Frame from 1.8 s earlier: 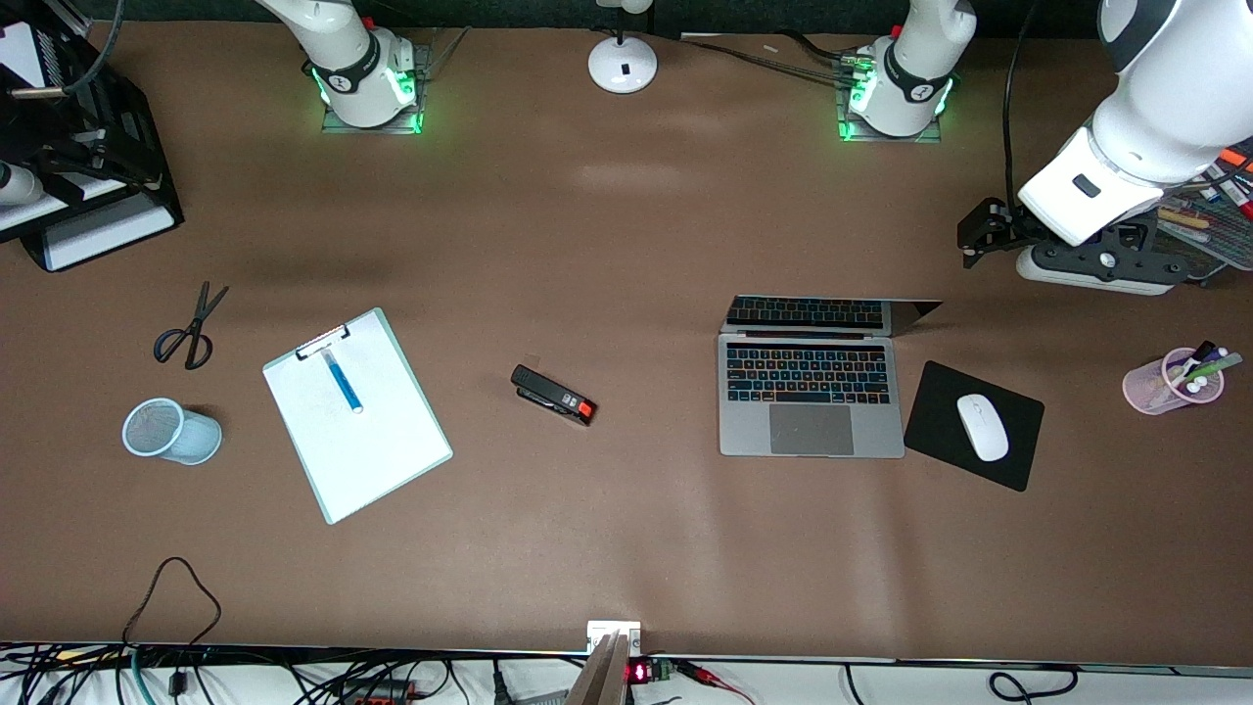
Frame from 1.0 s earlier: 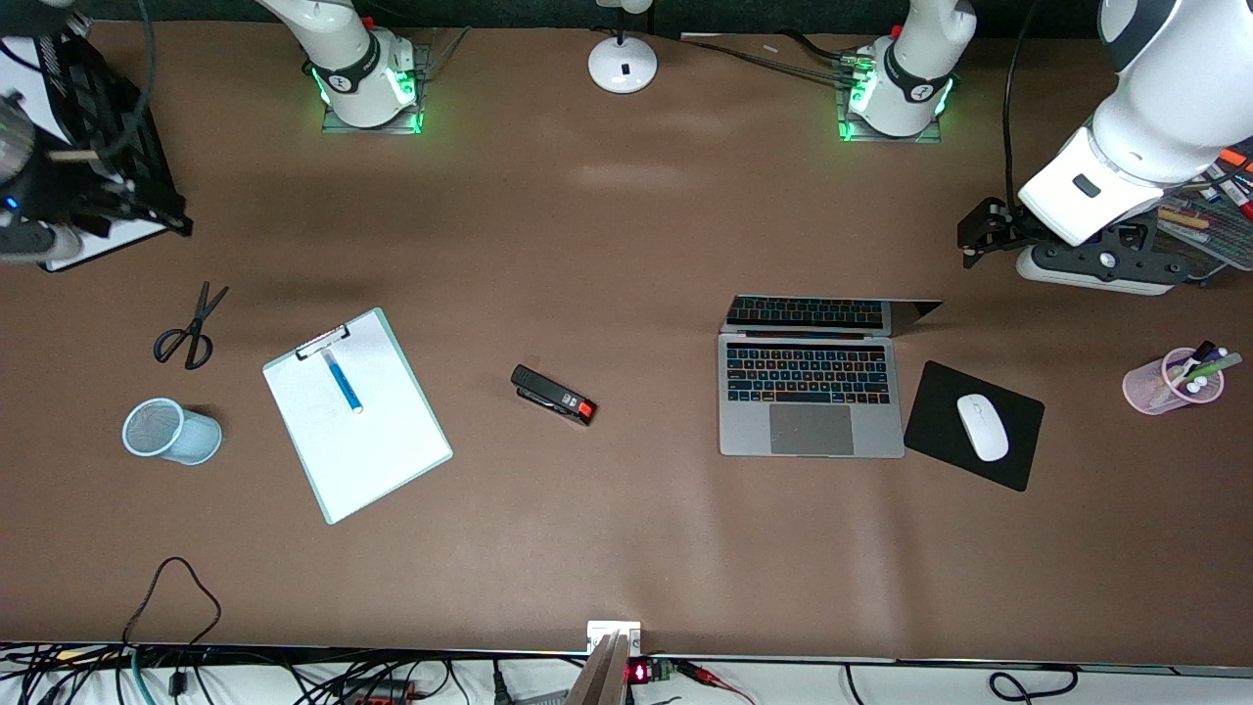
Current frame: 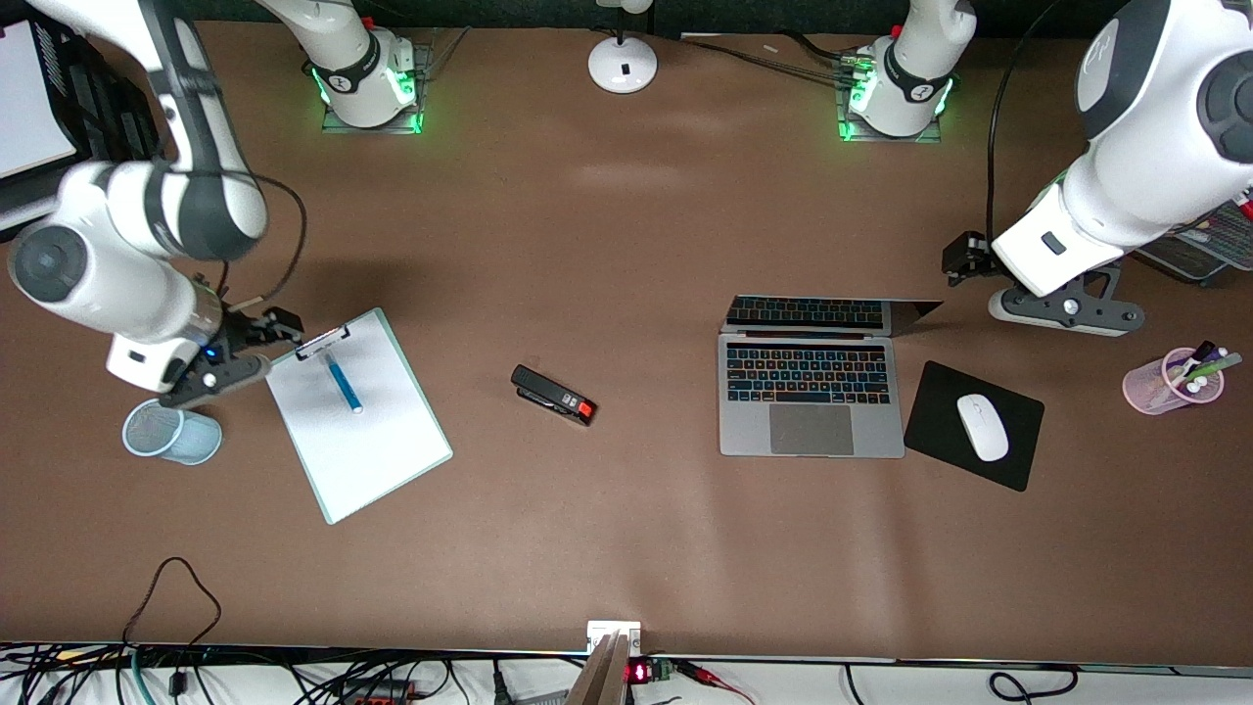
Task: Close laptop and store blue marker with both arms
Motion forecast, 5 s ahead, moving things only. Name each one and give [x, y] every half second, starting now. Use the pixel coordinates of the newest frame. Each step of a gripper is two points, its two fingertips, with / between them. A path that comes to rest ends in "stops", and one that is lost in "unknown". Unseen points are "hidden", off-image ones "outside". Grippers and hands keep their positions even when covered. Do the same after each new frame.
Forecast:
blue marker: [343, 382] [343, 382] [343, 382] [343, 382] hidden hidden [300, 415] [249, 414] [196, 414] [155, 414] [143, 415]
robot's left gripper: [951, 278]/[1021, 288] [959, 250]/[976, 253] [956, 237]/[957, 237] [914, 236]/[915, 236] [869, 282]/[870, 282] [837, 326]/[838, 326] [820, 373]/[821, 373] [813, 409]/[813, 409] [804, 422]/[804, 422] stops
robot's right gripper: [238, 367]/[294, 346] [290, 393]/[327, 373] [323, 410]/[348, 393] [334, 418]/[355, 402] [345, 414]/[361, 402] [348, 412]/[360, 403] [337, 425]/[346, 418] [268, 434]/[278, 427] [215, 436]/[224, 427] [170, 425]/[178, 414] [141, 419]/[147, 408]

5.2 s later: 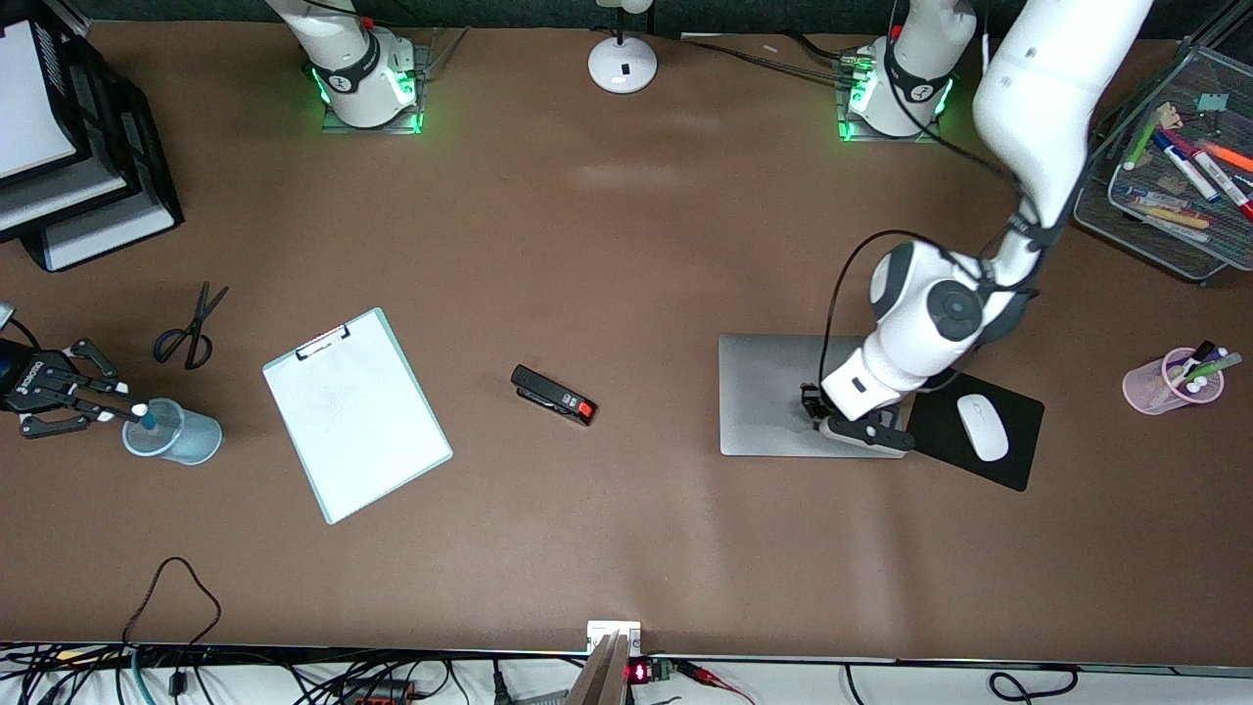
blue marker: [147, 417] [141, 419] [151, 417] [161, 416] [174, 432] stops
robot's left gripper: [815, 425]/[816, 425] [886, 354]/[890, 355] [912, 313]/[961, 322] [940, 262]/[1013, 273] [964, 262]/[1041, 275] [981, 287]/[1061, 301] [979, 290]/[1061, 305] [982, 273]/[1065, 287] stops
robot's right gripper: [142, 419]/[148, 408] [131, 418]/[137, 407] [144, 415]/[150, 404] [153, 412]/[158, 401] [132, 425]/[155, 375] [132, 439]/[151, 378] [78, 414]/[113, 360] [58, 348]/[117, 321] [30, 289]/[109, 289] [17, 281]/[98, 283] [30, 287]/[111, 287]

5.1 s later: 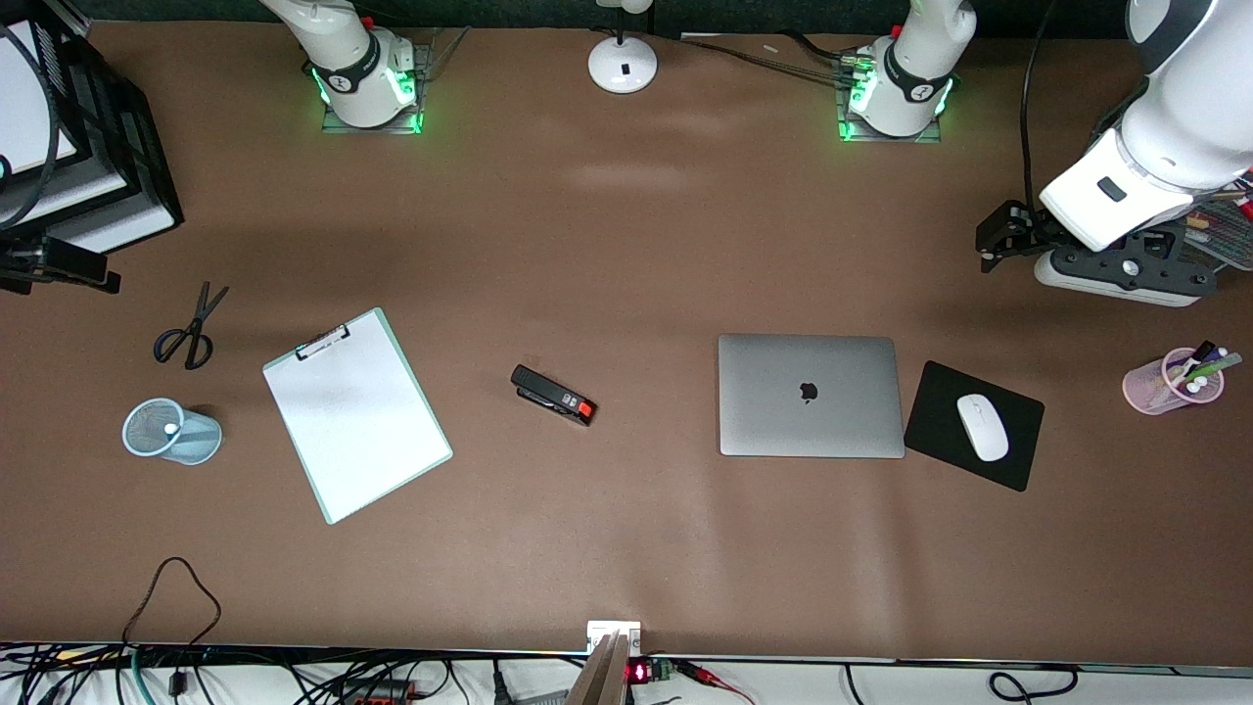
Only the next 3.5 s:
robot's right gripper: [31, 287]/[112, 287] [32, 292]/[114, 290] [31, 296]/[114, 294] [42, 292]/[121, 295] [48, 275]/[127, 280] [47, 274]/[125, 280] [54, 275]/[131, 280] [57, 272]/[134, 277]

